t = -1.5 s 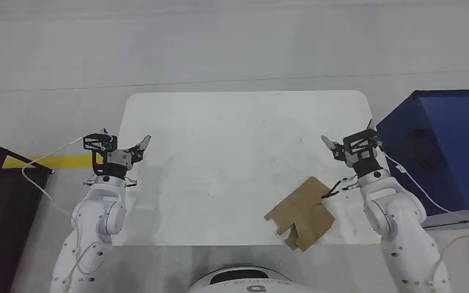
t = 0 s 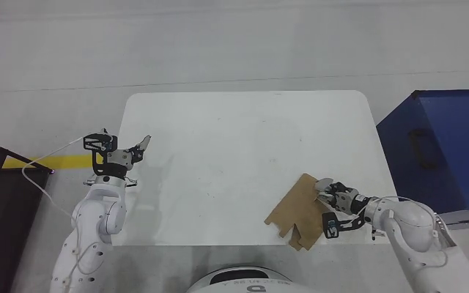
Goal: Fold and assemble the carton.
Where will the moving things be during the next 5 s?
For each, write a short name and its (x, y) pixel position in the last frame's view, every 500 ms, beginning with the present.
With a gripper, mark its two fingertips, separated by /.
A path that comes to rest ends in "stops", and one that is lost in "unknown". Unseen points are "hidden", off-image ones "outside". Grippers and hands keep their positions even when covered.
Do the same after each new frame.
brown cardboard carton: (300, 211) (299, 176) (298, 141) (296, 113) (293, 97) (280, 82) (320, 72) (314, 88) (293, 110) (281, 124) (273, 128)
robot's left gripper: (103, 131)/(151, 137) (103, 131)/(151, 137) (103, 131)/(151, 137) (103, 131)/(151, 137) (103, 131)/(151, 137) (103, 131)/(151, 137) (103, 131)/(151, 137) (103, 131)/(151, 137) (103, 131)/(151, 137) (103, 131)/(151, 137) (158, 143)/(188, 152)
robot's right gripper: (318, 198)/(316, 180) (312, 194)/(309, 182) (318, 135)/(318, 135) (323, 102)/(323, 102) (324, 82)/(325, 82) (275, 93)/(275, 93) (291, 83)/(291, 83) (294, 89)/(294, 89) (273, 115)/(273, 114) (303, 111)/(303, 111) (294, 114)/(294, 114)

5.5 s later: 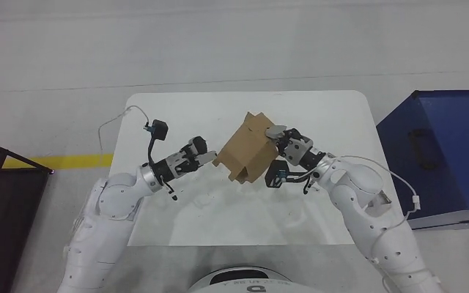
brown cardboard carton: (248, 148) (244, 152) (238, 146) (227, 126) (227, 106) (236, 99) (239, 96) (240, 98) (242, 103) (242, 110) (232, 126)
robot's left gripper: (204, 142)/(217, 156) (228, 154)/(229, 154) (221, 145)/(221, 145) (208, 127)/(208, 127) (210, 115)/(210, 115) (220, 110)/(219, 110) (221, 106)/(221, 106) (220, 106)/(220, 106) (220, 107)/(220, 107) (214, 119)/(199, 106) (187, 122)/(163, 105)
robot's right gripper: (266, 130)/(266, 129) (255, 132)/(255, 132) (277, 119)/(296, 92) (274, 133)/(311, 94) (287, 116)/(300, 101) (265, 127)/(265, 119) (251, 125)/(251, 121) (247, 125)/(247, 124) (252, 123)/(252, 123) (250, 125)/(250, 124) (253, 142)/(253, 142)

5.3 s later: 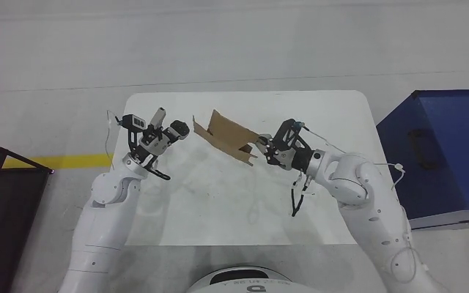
brown cardboard carton: (226, 136) (245, 131) (241, 133) (233, 141) (231, 147) (229, 153) (226, 158) (225, 160) (226, 157) (228, 166) (223, 169)
robot's left gripper: (186, 125)/(163, 109) (187, 126)/(160, 105) (183, 127)/(142, 98) (215, 137)/(191, 102) (223, 151)/(206, 124) (223, 144)/(218, 135) (216, 141)/(216, 140) (225, 153)/(225, 152) (225, 148)/(225, 147) (229, 159)/(229, 158) (225, 150)/(225, 150)
robot's right gripper: (253, 143)/(253, 142) (260, 120)/(260, 119) (257, 123)/(257, 122) (236, 131)/(236, 130) (238, 129)/(238, 128) (236, 139)/(237, 138) (260, 135)/(275, 106) (253, 153)/(278, 105) (241, 168)/(260, 115) (257, 145)/(280, 98) (234, 171)/(246, 119)

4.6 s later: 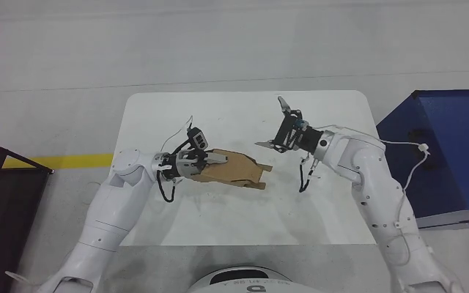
brown cardboard carton: (229, 168) (222, 169) (219, 163) (225, 152) (241, 146) (246, 144) (243, 145) (241, 144) (244, 144) (243, 142) (245, 157)
robot's left gripper: (230, 160)/(230, 160) (225, 150)/(225, 150) (221, 140)/(220, 140) (214, 132)/(214, 131) (237, 119)/(237, 119) (248, 126)/(247, 126) (249, 125)/(249, 125) (248, 124)/(247, 124) (246, 125)/(246, 125) (243, 124)/(243, 124) (249, 140)/(249, 140)
robot's right gripper: (255, 147)/(276, 100) (234, 168)/(247, 117) (237, 161)/(255, 110) (256, 138)/(285, 95) (293, 135)/(332, 91) (273, 136)/(308, 90) (249, 144)/(281, 94) (238, 138)/(270, 89) (251, 128)/(290, 78) (262, 128)/(302, 82) (256, 135)/(289, 91)

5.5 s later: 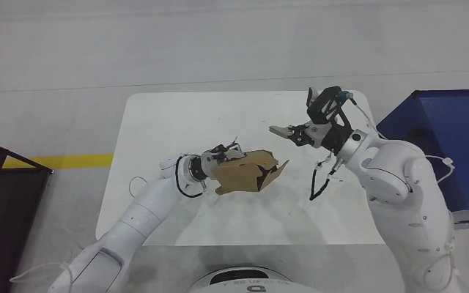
brown cardboard carton: (248, 172) (234, 155) (229, 149) (230, 144) (233, 146) (235, 150) (237, 152) (242, 150) (247, 149) (245, 151) (243, 148)
robot's left gripper: (248, 156)/(248, 156) (237, 147)/(237, 147) (231, 126)/(231, 125) (237, 122)/(237, 122) (240, 124)/(240, 124) (240, 128)/(240, 128) (242, 130)/(242, 130) (243, 132)/(243, 132) (243, 136)/(242, 135) (239, 135)/(239, 135) (237, 133)/(237, 132)
robot's right gripper: (268, 132)/(303, 93) (274, 126)/(310, 89) (256, 144)/(287, 103) (241, 156)/(271, 112) (255, 144)/(288, 99) (263, 133)/(298, 89) (257, 135)/(288, 91) (260, 129)/(282, 95) (269, 126)/(281, 103) (275, 126)/(292, 96) (272, 140)/(303, 96)

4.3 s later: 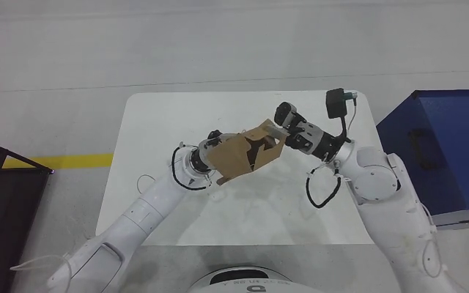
brown cardboard carton: (245, 152) (244, 149) (242, 151) (240, 155) (240, 155) (238, 156) (237, 157) stops
robot's right gripper: (264, 132)/(276, 108) (282, 130)/(313, 87) (265, 143)/(296, 99) (244, 153)/(273, 106) (247, 140)/(281, 94) (278, 128)/(314, 95) (248, 146)/(279, 105) (259, 138)/(291, 91) (239, 150)/(272, 103) (250, 140)/(285, 95) (258, 135)/(290, 97)

